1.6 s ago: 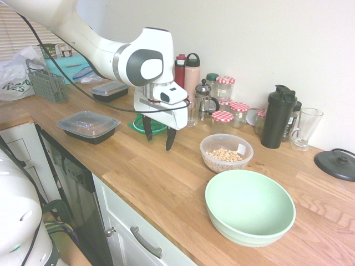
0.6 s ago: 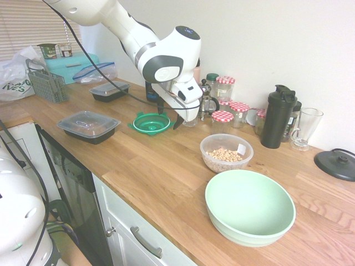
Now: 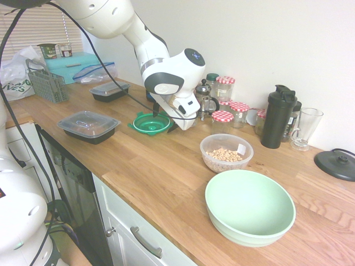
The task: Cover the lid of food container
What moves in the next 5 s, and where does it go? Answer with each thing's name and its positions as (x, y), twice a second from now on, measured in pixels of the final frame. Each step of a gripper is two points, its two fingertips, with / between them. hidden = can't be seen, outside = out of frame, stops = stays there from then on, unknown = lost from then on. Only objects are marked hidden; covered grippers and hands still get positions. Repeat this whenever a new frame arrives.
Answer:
green lid with white handle: (151, 124) (151, 123) (150, 123) (150, 123) (149, 120) (149, 115) (149, 110) (162, 111) (202, 121) (235, 109) (251, 117)
robot gripper: (154, 117)/(168, 132) (152, 114)/(163, 131) (151, 112)/(160, 131) (152, 115)/(160, 131) (154, 118)/(159, 127) (156, 113)/(160, 119) (157, 107)/(160, 112) (172, 101)/(177, 105) (208, 104)/(214, 106) (234, 85)/(243, 86) (247, 92)/(258, 90)

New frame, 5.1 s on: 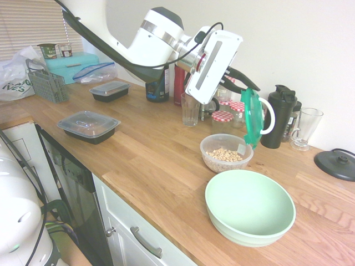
green lid with white handle: (253, 118) (250, 123) (248, 128) (245, 131) (242, 131) (239, 131) (236, 133) (231, 134) (224, 137) (218, 143) (217, 146)
clear round food container with cereal: (226, 154) (226, 154) (226, 154) (226, 154) (224, 153) (223, 153) (222, 153) (221, 153) stops
robot gripper: (249, 93)/(260, 90) (243, 99)/(255, 96) (238, 105)/(250, 101) (233, 109)/(247, 104) (229, 109)/(243, 103) (225, 110)/(240, 103) (222, 111)/(237, 105) (215, 113)/(229, 108) (201, 124)/(216, 113) (189, 139)/(205, 123) (170, 138)/(187, 127)

